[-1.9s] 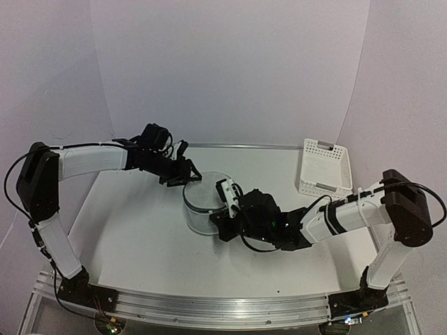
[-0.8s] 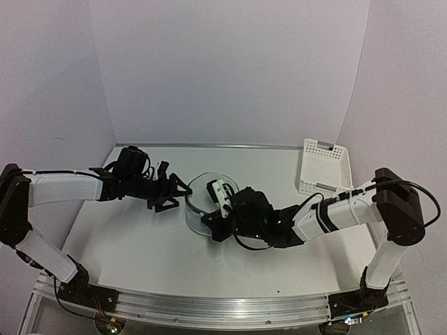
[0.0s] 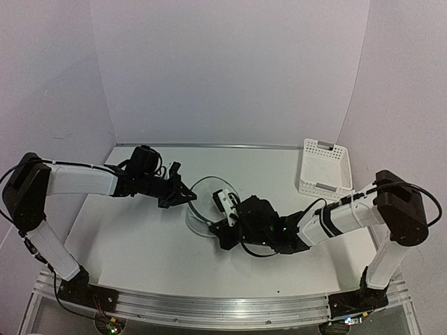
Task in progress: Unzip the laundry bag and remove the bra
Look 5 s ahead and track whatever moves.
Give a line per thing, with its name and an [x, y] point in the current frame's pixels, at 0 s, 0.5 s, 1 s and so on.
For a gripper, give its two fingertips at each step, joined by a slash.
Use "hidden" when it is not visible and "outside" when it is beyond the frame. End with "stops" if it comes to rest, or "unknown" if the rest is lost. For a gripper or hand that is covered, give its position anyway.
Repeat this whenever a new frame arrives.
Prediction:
white mesh laundry bag: [212, 207] [212, 207] [212, 207] [218, 212] [221, 217] [222, 218] [224, 218] [221, 223] [219, 230] [216, 233] [215, 237]
robot's left gripper: [195, 198]/[195, 197] [196, 198]/[196, 197] [196, 196]/[197, 196] [201, 201]/[202, 201] [207, 206]/[208, 206] [209, 206]/[209, 206] [207, 201]/[209, 200] [195, 190]/[202, 187] [186, 195]/[195, 191] [190, 215]/[202, 212] [195, 207]/[199, 207]
robot's right gripper: [211, 228]/[211, 228] [226, 227]/[226, 227] [224, 226]/[233, 222] [239, 207]/[255, 199] [244, 191]/[256, 187] [240, 207]/[244, 205] [240, 210]/[241, 210] [236, 210]/[236, 209] [233, 225]/[233, 224] [227, 242]/[227, 241] [225, 251]/[225, 250]

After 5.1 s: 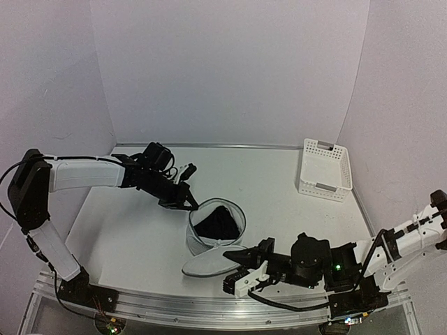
white mesh laundry bag: [215, 238] [217, 243] [202, 243] [196, 235] [197, 236] [201, 235] [212, 235] [223, 237] [228, 238] stops
black bra: [217, 224] [217, 223] [203, 216] [199, 208] [196, 210] [199, 210] [207, 209] [217, 212] stops
robot's left gripper: [197, 208]/[197, 208] [196, 205]/[196, 205] [188, 191]/[188, 191] [186, 188]/[187, 188] [182, 190]/[182, 190] [181, 192]/[181, 192] [191, 196]/[191, 195] [203, 199]/[203, 199] [207, 200]/[207, 200] [206, 202]/[206, 202] [205, 206]/[205, 206]
robot's right gripper: [225, 254]/[225, 253] [235, 262]/[236, 251] [255, 272]/[258, 253] [239, 240]/[251, 219] [206, 235]/[216, 222] [196, 227]/[207, 222] [210, 225]/[224, 219] [229, 219]/[245, 212] [217, 215]/[231, 210] [212, 220]/[227, 214] [216, 220]/[220, 218]

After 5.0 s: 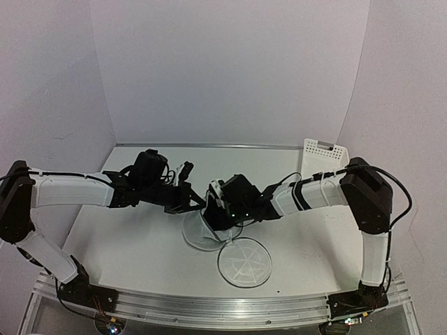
white mesh laundry bag: [227, 239] [227, 240] [228, 240] [226, 243] [229, 237] [234, 228] [234, 231] stops
black bra: [219, 214] [218, 215] [217, 214] [218, 214] [221, 197] [226, 178] [242, 165] [260, 151] [278, 140] [305, 141] [318, 146]
robot's left gripper: [205, 205]/[205, 205] [200, 208]/[200, 208] [194, 206]/[194, 206] [190, 202]/[191, 202] [196, 200]/[196, 199] stops
robot's right gripper: [215, 220]/[221, 217] [221, 217]/[222, 217] [228, 206]/[229, 205] [232, 207]/[233, 206] [234, 193]/[234, 192] [245, 160]/[246, 160] [259, 135]/[259, 135] [273, 119]/[274, 119] [294, 102]/[295, 102] [323, 103]/[324, 103] [337, 110]/[338, 110]

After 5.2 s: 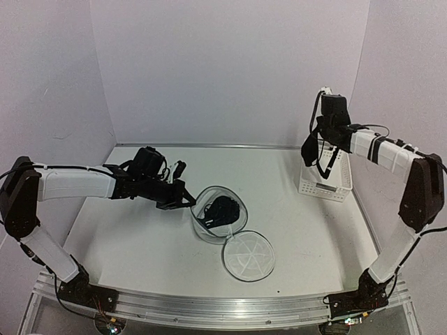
black bra: [318, 147] [328, 163] [321, 166] [321, 165] [321, 165] [322, 166] [320, 166] [305, 171] [280, 179] [265, 183] [264, 183]
dark navy bra: [221, 211] [220, 212] [220, 212] [220, 212] [219, 212] [216, 212] [214, 213] stops
white perforated plastic basket: [325, 170] [325, 170] [325, 170] [325, 170] [325, 170] [325, 170] [324, 170] [310, 174] [286, 184] [272, 190] [272, 190]
robot's right gripper: [338, 118]/[339, 118] [336, 138]/[336, 138] [329, 159]/[333, 159] [329, 150]/[339, 150] [310, 140]/[322, 143] [300, 163]/[310, 166] [298, 169]/[303, 171] [294, 174]/[295, 174] [267, 194]/[268, 194] [256, 203]/[258, 203] [249, 193]/[258, 189]

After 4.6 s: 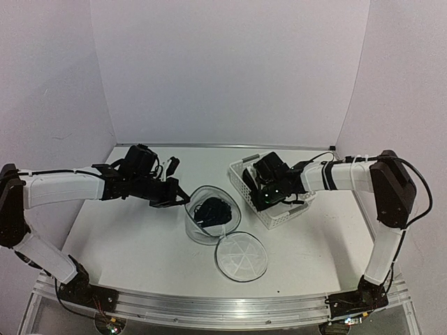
white mesh laundry bag: [226, 234] [226, 234] [226, 234] [226, 234] [225, 234] [224, 234] [224, 233] [225, 232] [224, 244] stops
dark navy bra: [212, 212] [212, 212] [212, 213] [213, 214] [212, 213] [211, 211] [215, 209] [222, 208] [218, 221] [219, 219] [219, 217]
robot's right gripper: [254, 204]/[258, 202] [247, 191]/[255, 187] [218, 213]/[225, 205] [210, 223]/[219, 214] [210, 230]/[221, 219] [214, 223]/[215, 223] [219, 209]/[220, 208] [223, 199]/[223, 199] [220, 213]/[228, 209] [219, 211]/[229, 206] [229, 220]/[242, 215]

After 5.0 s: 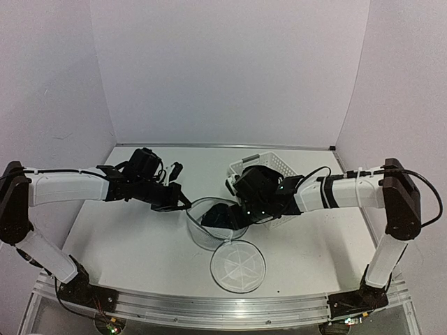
dark navy bra: [219, 217] [218, 217] [217, 216] [219, 217] [221, 219] [220, 224] [217, 229] [222, 224] stops
robot's left gripper: [190, 206]/[190, 206] [190, 207]/[190, 207] [190, 207]/[191, 207] [190, 208]/[191, 208] [190, 209]/[190, 209] [191, 212]/[191, 212] [195, 208]/[195, 208] [205, 213]/[205, 213] stops
robot's right gripper: [229, 220]/[242, 215] [226, 220]/[237, 216] [231, 218]/[231, 218] [227, 212]/[227, 212] [232, 213]/[232, 213] [231, 223]/[231, 222] [220, 237]/[220, 237] [217, 237]/[218, 227] [220, 225]/[225, 212] [235, 223]/[243, 211] [242, 231]/[249, 225]

